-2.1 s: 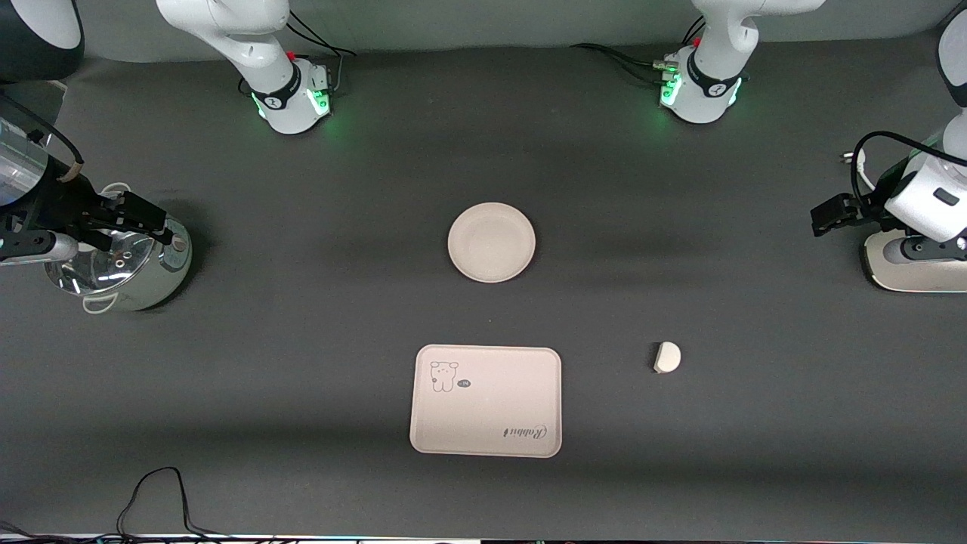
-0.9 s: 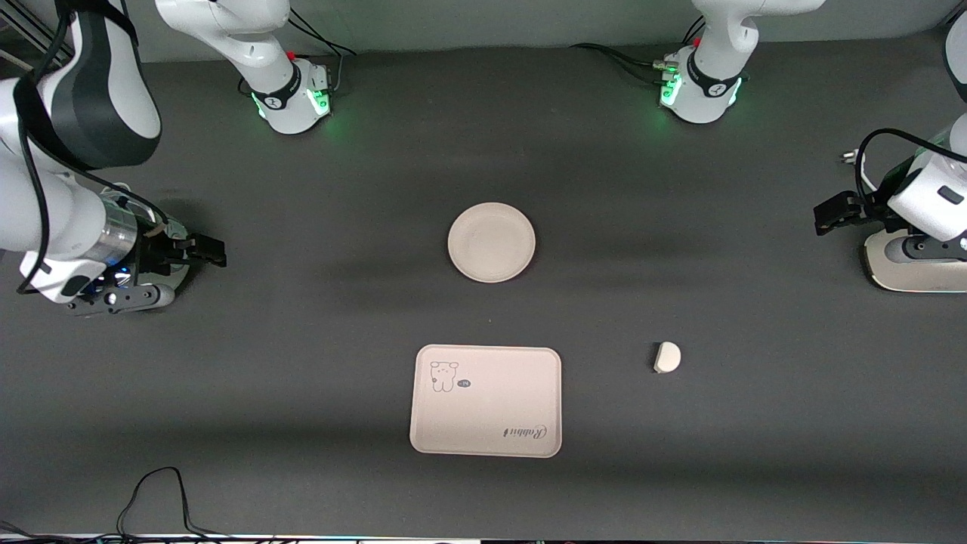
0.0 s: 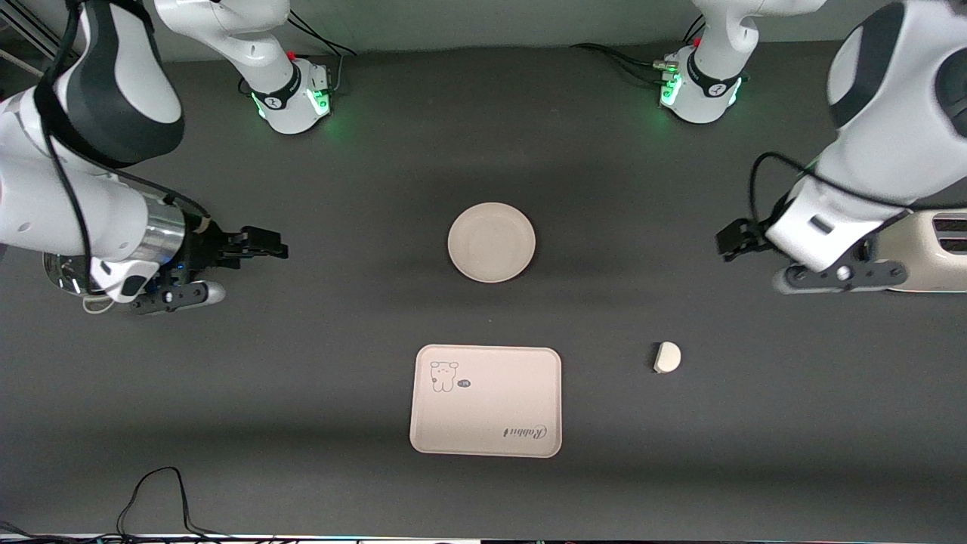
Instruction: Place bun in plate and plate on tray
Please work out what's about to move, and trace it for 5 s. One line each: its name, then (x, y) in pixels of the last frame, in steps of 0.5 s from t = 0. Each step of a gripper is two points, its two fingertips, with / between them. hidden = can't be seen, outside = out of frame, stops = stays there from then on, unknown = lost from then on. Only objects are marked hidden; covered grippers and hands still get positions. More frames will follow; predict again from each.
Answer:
white bun: (666, 357) (666, 357) (666, 357) hidden hidden hidden hidden (733, 286) hidden hidden hidden
robot's left gripper: (730, 256)/(792, 252) (678, 306)/(735, 301) (669, 349)/(718, 349) (646, 362)/(689, 364) (642, 356)/(682, 360) (655, 359)/(669, 361) (675, 353)/(680, 354) (735, 268)/(742, 269) (727, 202)/(734, 202) (576, 244)/(582, 243) (511, 247)/(515, 246)
robot's right gripper: (239, 263)/(283, 253) (279, 250)/(326, 246) (274, 252)/(321, 248) (275, 252)/(322, 248) (275, 252)/(322, 248) (295, 246)/(343, 239) (336, 242)/(380, 235) (369, 235)/(410, 226) (406, 235)/(445, 223) (416, 234)/(453, 223) (412, 232)/(446, 230)

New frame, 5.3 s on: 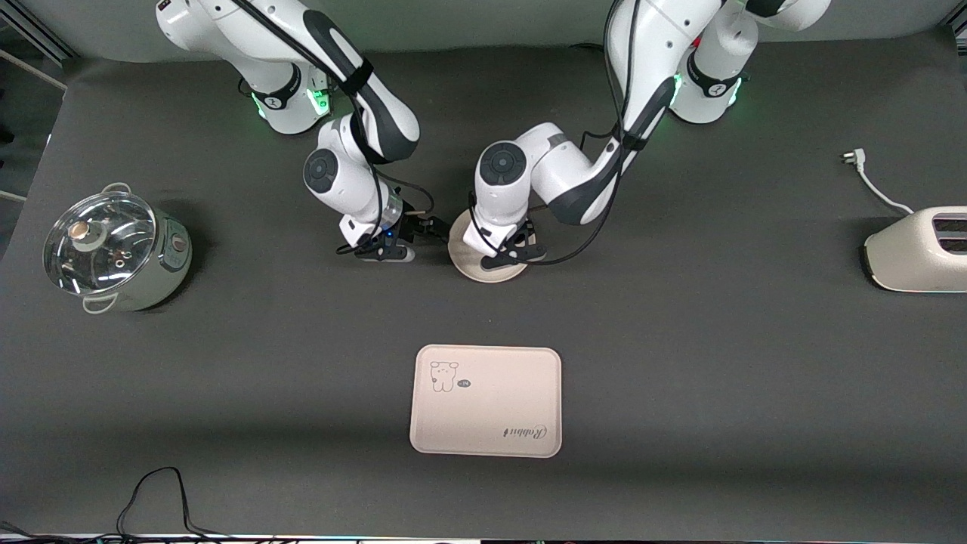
white bun: hidden hidden hidden hidden hidden hidden (512, 275) (514, 316) (509, 385) (494, 405) (477, 402)
round beige plate: (491, 242) (491, 242) (491, 242) (491, 242) (490, 243) (489, 248) (496, 257) (500, 302) (494, 371) (490, 395) (489, 398)
robot's left gripper: (500, 250)/(504, 249) (492, 255)/(510, 250) (482, 256)/(519, 246) (482, 256)/(519, 246) (482, 256)/(519, 246) (487, 258)/(524, 248) (576, 279)/(622, 266) (745, 285)/(799, 274) (826, 251)/(888, 244) (827, 250)/(890, 246) (820, 253)/(885, 258)
robot's right gripper: (412, 240)/(445, 240) (424, 243)/(454, 248) (430, 242)/(459, 245) (433, 242)/(462, 244) (435, 242)/(460, 245) (450, 245)/(452, 245) (454, 246)/(456, 246) (450, 296)/(452, 296) (444, 379)/(445, 379) (422, 396)/(442, 394) (245, 364)/(287, 354)

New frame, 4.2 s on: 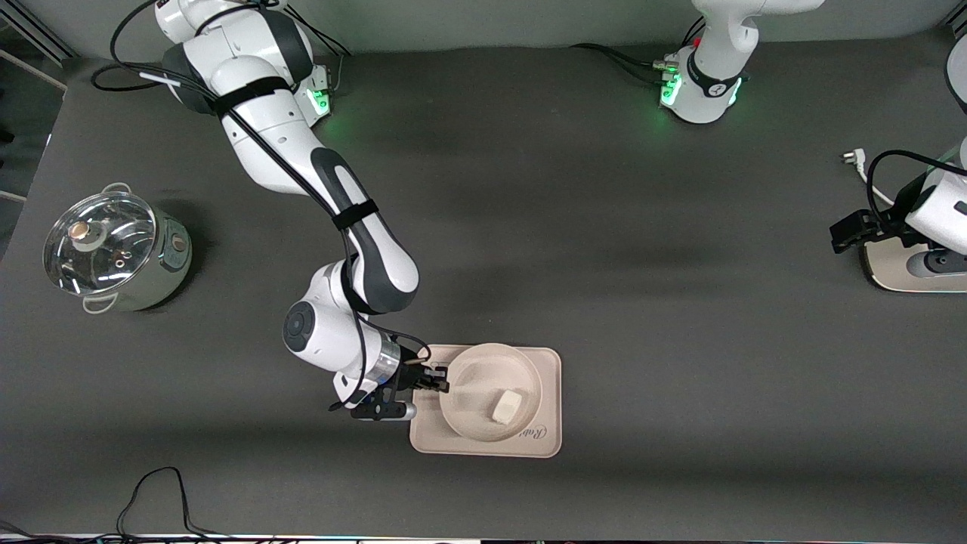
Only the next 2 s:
white bun: (506, 406) (489, 404) (471, 401) stops
robot's left gripper: (838, 248)/(901, 242) (824, 250)/(886, 246) (823, 256)/(888, 262) (848, 244)/(914, 245) (846, 239)/(912, 240)
robot's right gripper: (443, 388)/(444, 388) (381, 395)/(411, 391) (190, 336)/(235, 326) (143, 245)/(196, 240) (130, 225)/(182, 219)

